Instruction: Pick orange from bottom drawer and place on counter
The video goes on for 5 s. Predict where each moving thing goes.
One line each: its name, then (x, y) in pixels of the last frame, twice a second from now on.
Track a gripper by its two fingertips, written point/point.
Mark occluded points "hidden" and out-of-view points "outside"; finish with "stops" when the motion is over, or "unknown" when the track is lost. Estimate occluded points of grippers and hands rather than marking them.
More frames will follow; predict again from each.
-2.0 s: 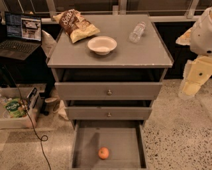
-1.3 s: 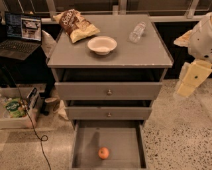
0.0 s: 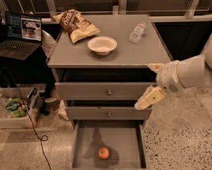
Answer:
robot gripper: (148, 65)/(137, 107) (132, 84)/(121, 121) (117, 103)/(106, 136) (110, 111)/(101, 142) (107, 114)/(100, 144) (107, 121)/(97, 152) (110, 130)/(97, 161) (111, 129)/(96, 160) (112, 130)/(98, 160) (116, 130)/(103, 158) (118, 130)/(107, 155)

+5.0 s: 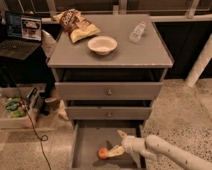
robot gripper: (118, 130)/(107, 155) (116, 133)/(105, 158) (115, 136)/(104, 160) (114, 138)/(102, 162) (114, 139)/(101, 162) (114, 140)/(100, 162) (114, 140)/(100, 162) (112, 140)/(98, 162) (110, 139)/(96, 161) (109, 140)/(95, 162) (107, 141)/(95, 160)

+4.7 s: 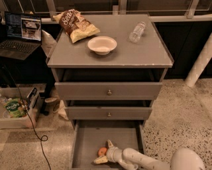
orange: (104, 153) (104, 153) (103, 153) (103, 152) (103, 152) (103, 149) (104, 144) (104, 137) (103, 129) (102, 128) (101, 126)
robot gripper: (108, 140)/(94, 162) (106, 142)/(95, 159) (104, 144)/(96, 156) (103, 144)/(97, 154) (103, 144)/(97, 154) (102, 141)/(97, 152) (101, 136)/(98, 148) (100, 129)/(97, 142) (97, 121)/(97, 136) (96, 120)/(96, 135) (94, 117)/(94, 133)

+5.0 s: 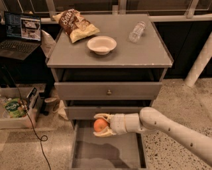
orange: (101, 126) (98, 114) (95, 104) (95, 101) (102, 89) (112, 72) (117, 62) (120, 53) (119, 41) (121, 37) (129, 40)
robot gripper: (94, 117)/(94, 133) (90, 105)/(91, 124) (85, 94)/(86, 114) (86, 91)/(86, 112) (93, 77)/(92, 100) (104, 59)/(100, 83) (110, 48)/(105, 72) (113, 39)/(107, 63) (112, 28)/(107, 51) (115, 25)/(110, 47) (123, 28)/(117, 48)

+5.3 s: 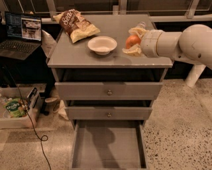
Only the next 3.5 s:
orange: (134, 43) (136, 41) (137, 39) (138, 38) (138, 40) (138, 42) (137, 44) (135, 46)
robot gripper: (129, 31)/(123, 50) (132, 29)/(125, 47) (134, 28)/(127, 44) (135, 27)/(128, 43) (135, 30)/(128, 45) (135, 33)/(128, 47) (134, 35)/(127, 50) (141, 26)/(126, 55)

